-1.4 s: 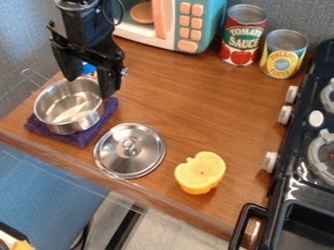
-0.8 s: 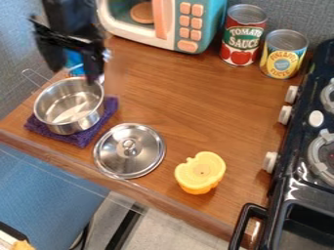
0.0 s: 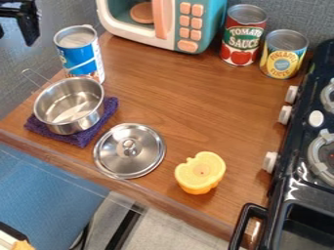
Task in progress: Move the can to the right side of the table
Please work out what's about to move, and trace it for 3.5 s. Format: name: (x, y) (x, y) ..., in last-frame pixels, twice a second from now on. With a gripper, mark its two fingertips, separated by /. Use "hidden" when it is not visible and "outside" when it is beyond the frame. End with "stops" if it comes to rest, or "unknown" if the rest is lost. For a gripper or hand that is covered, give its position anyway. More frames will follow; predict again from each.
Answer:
blue soup can: (80, 57) (80, 57) (84, 57) (104, 60) (131, 68) (159, 77) (193, 89) (223, 100)
black robot gripper: (0, 38)/(30, 45) (1, 44)/(30, 51) (13, 50)/(41, 56) (44, 49)/(72, 56) (70, 52)/(98, 62) (96, 58)/(124, 70) (126, 74)/(154, 87) (151, 85)/(180, 101)

